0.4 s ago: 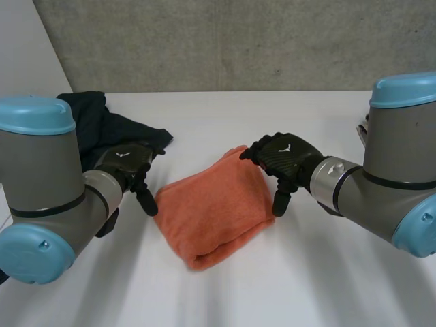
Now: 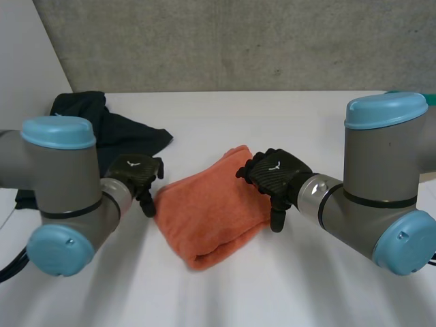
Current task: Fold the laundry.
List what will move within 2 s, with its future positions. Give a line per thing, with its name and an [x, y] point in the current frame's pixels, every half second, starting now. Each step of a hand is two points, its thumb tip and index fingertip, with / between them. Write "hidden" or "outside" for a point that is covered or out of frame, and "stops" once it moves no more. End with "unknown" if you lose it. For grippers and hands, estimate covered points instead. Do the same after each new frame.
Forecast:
orange towel: [215, 206] [213, 205] [208, 162] [193, 63] [194, 168]
left robot hand: [151, 214]/[161, 176] [155, 201]/[161, 188] [154, 157]/[166, 139] outside [166, 208]/[181, 150]
right robot hand: [276, 229]/[238, 175] [286, 207]/[252, 152] [251, 183]/[215, 138] outside [289, 182]/[269, 156]

